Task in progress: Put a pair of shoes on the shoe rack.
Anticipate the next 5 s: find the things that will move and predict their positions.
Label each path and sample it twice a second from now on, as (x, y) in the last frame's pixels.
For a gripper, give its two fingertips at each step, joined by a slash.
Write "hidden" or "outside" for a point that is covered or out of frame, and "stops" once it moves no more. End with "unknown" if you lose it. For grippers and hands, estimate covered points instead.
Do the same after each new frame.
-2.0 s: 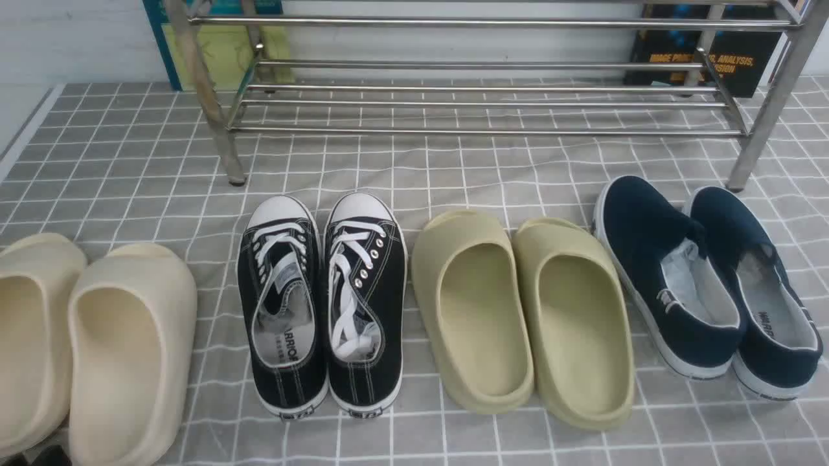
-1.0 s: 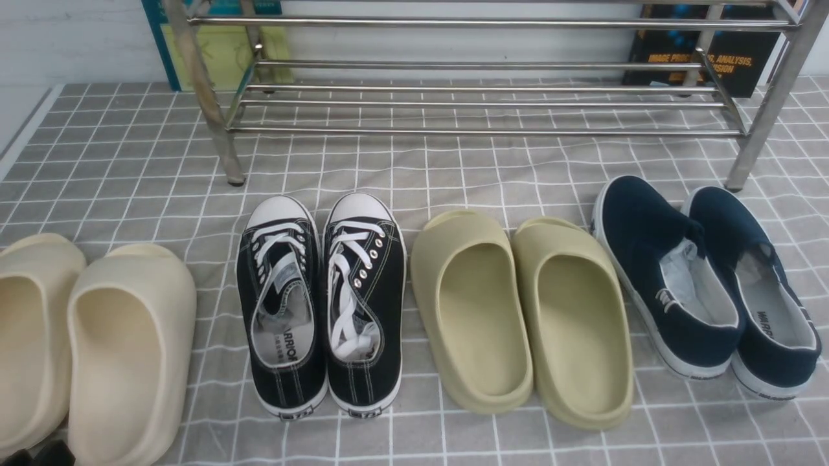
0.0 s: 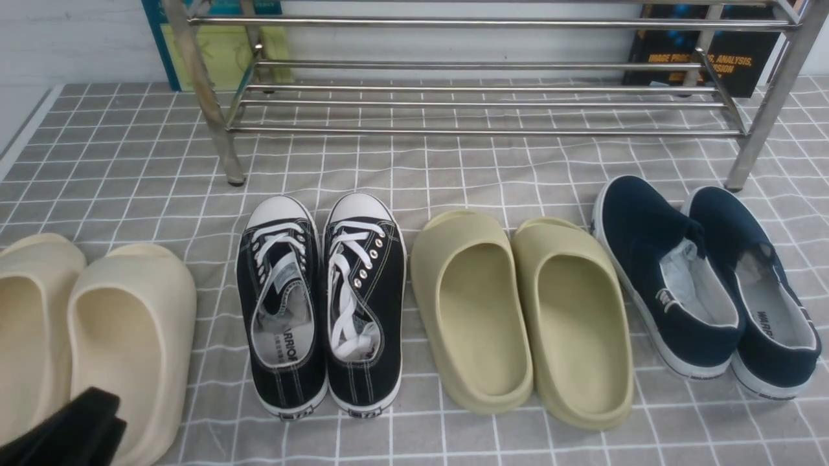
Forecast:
black lace-up canvas sneaker: (282, 307) (282, 307) (282, 307) (282, 307) (284, 296) (290, 239) (272, 183) (311, 132) (316, 117) (320, 105) (320, 105)
robot's left gripper: (93, 418)/(83, 396) (63, 368)/(62, 353) (38, 351)/(39, 351) (196, 312)/(243, 307) (253, 356)/(281, 352) (253, 275)/(253, 275) (250, 214)/(250, 214) (290, 156)/(290, 156) (299, 125)/(299, 125) (282, 87)/(304, 82) (229, 17)/(234, 16)

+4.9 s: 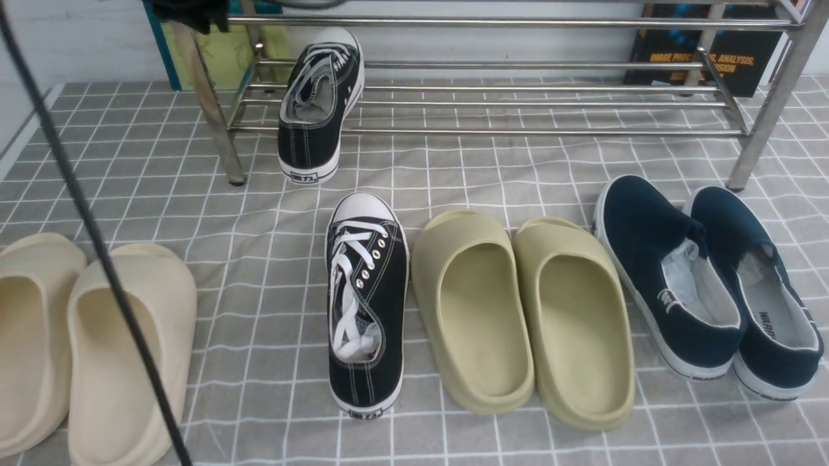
black lace-up canvas sneaker: (320, 105) (321, 103) (324, 89) stops
black lace-up canvas sneaker: (365, 306) (365, 306) (365, 306) (365, 306) (365, 306) (365, 306) (364, 306) (366, 273) (385, 229) (405, 201) (405, 175)
robot's left gripper: (230, 14)/(245, 12) (289, 199)/(289, 199) (317, 156)/(317, 156) (302, 117)/(302, 117) (292, 184)/(293, 184) (298, 285)/(305, 285) (322, 320)/(359, 316) (336, 303)/(336, 303) (371, 205)/(371, 205) (393, 199)/(393, 199) (375, 173)/(375, 173)

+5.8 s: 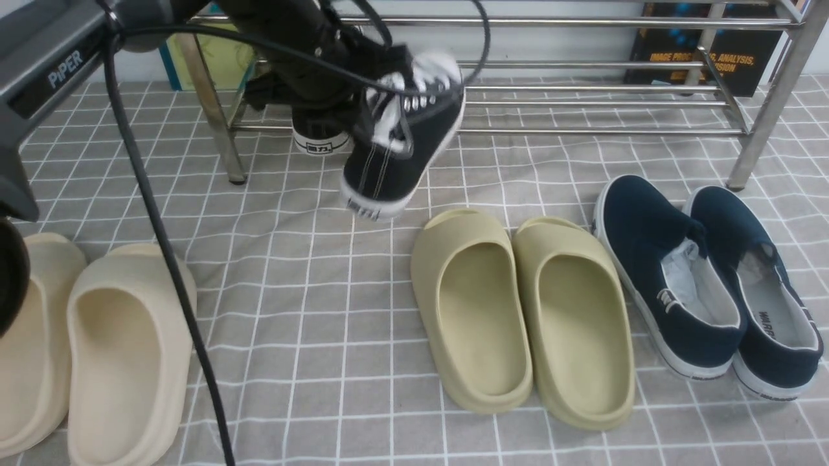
black lace-up canvas sneaker: (404, 135) (397, 102) (384, 93) (381, 101) (381, 102) (392, 91) stops
robot's left gripper: (386, 116)/(386, 116) (401, 120)/(401, 120) (358, 78)/(359, 77) (345, 73)/(369, 60) (321, 143)/(321, 143) (380, 145)/(380, 145) (376, 114)/(376, 114) outside outside outside outside

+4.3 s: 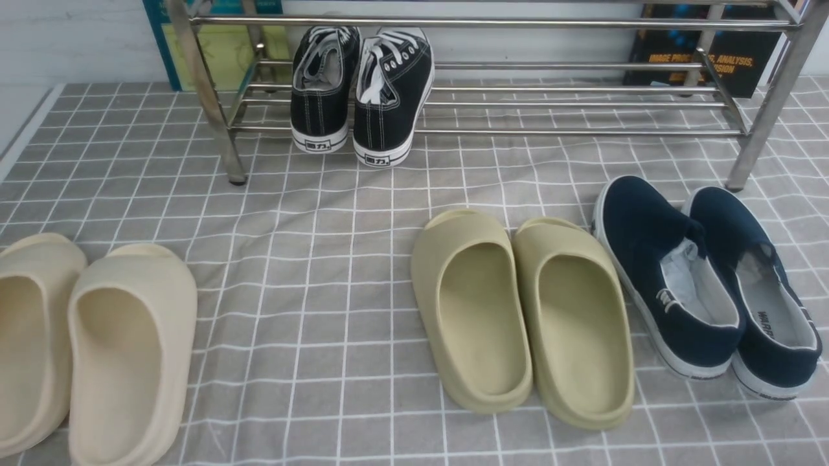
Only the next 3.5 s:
robot's left gripper: outside outside outside (15, 437)/(15, 437) (26, 465)/(26, 464) stops

